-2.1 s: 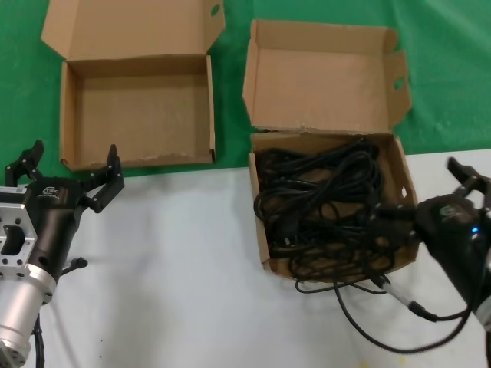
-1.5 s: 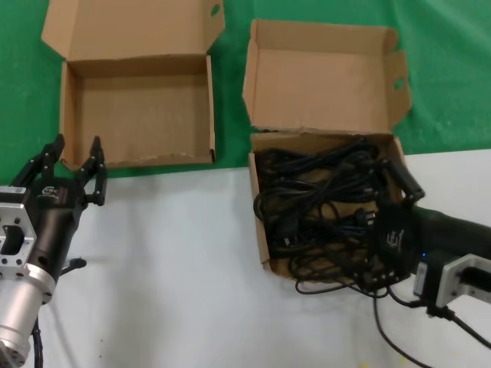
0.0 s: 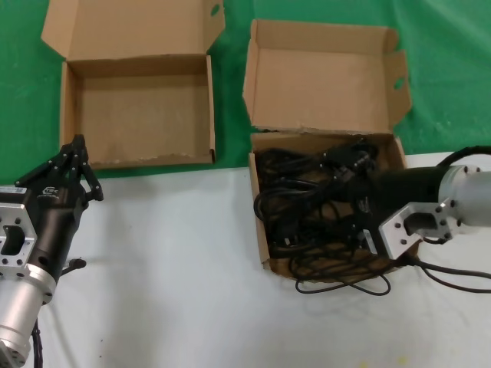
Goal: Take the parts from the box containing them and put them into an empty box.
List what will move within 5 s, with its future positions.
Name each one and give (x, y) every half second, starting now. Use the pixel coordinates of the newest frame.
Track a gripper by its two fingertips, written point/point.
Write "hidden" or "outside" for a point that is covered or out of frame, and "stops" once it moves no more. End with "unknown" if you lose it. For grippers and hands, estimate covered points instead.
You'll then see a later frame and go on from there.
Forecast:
bundled black power cord: (316, 195) (315, 194) (316, 187) (321, 159) (266, 105) (189, 85) (152, 80) (139, 93) (137, 112) stops
robot's right gripper: (333, 232)/(307, 172) (318, 220)/(303, 186) (313, 209)/(307, 195) (319, 173)/(315, 163) (269, 116)/(265, 104) (185, 98)/(179, 88) (138, 78)/(132, 66) (147, 74)/(136, 48) (232, 79)/(225, 22) (274, 108)/(275, 39) (279, 122)/(305, 27)

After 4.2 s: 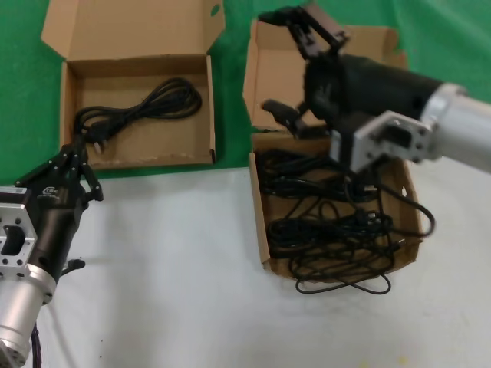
robot's left gripper: (76, 137)/(82, 137) (76, 137)/(82, 137) (63, 139)/(89, 140) (44, 144)/(101, 146) (30, 150)/(107, 152) (23, 154)/(109, 156) stops
robot's right gripper: (261, 99)/(258, 31) (274, 109)/(280, 37) (282, 123)/(318, 30) (297, 125)/(356, 47) (323, 135)/(397, 79) (356, 155)/(436, 126) (379, 174)/(458, 160) stops

